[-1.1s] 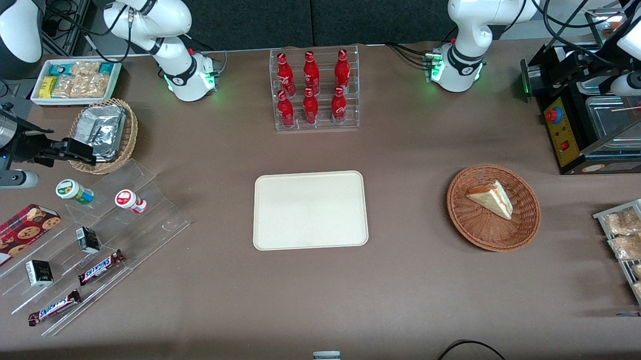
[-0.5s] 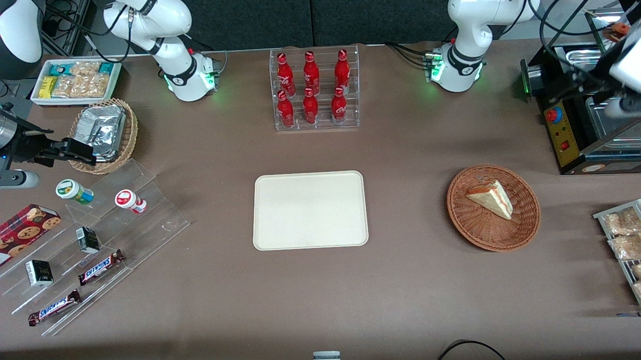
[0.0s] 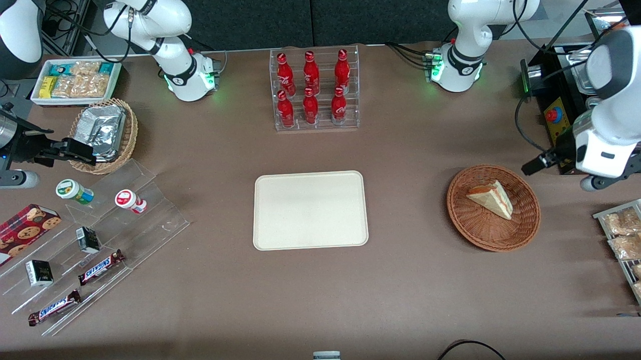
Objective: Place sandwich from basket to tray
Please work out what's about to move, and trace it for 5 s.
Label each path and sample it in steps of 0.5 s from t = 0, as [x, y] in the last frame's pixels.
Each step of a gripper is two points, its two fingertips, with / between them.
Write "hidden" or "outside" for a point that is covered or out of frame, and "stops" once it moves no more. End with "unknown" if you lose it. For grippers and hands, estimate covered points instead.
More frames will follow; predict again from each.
triangular sandwich: [492, 198] [492, 198] [492, 199] [492, 199] [487, 192] [479, 182] [422, 178] [357, 187] [331, 201] [325, 206] [327, 204]
gripper: [526, 171]/[556, 155] [507, 194]/[522, 172] [496, 197]/[506, 175] [489, 200]/[498, 180] [492, 197]/[496, 189] [479, 174]/[482, 170] [416, 158]/[421, 155] [349, 169]/[355, 168] [329, 183]/[334, 183] [324, 191]/[328, 191] [325, 194]/[330, 193]

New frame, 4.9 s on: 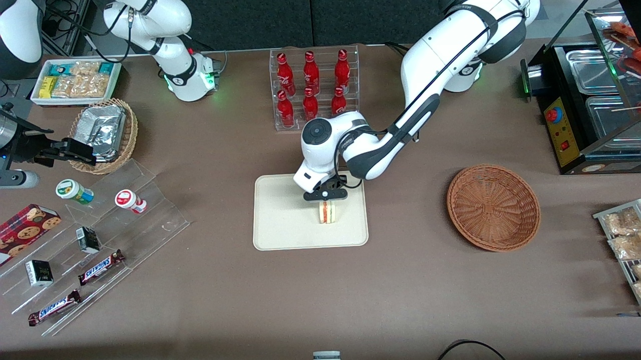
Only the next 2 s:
gripper: [325, 193]/[329, 193] [319, 196]/[336, 194] [324, 197]/[354, 189] [362, 179]/[396, 163] [437, 146]/[475, 130]

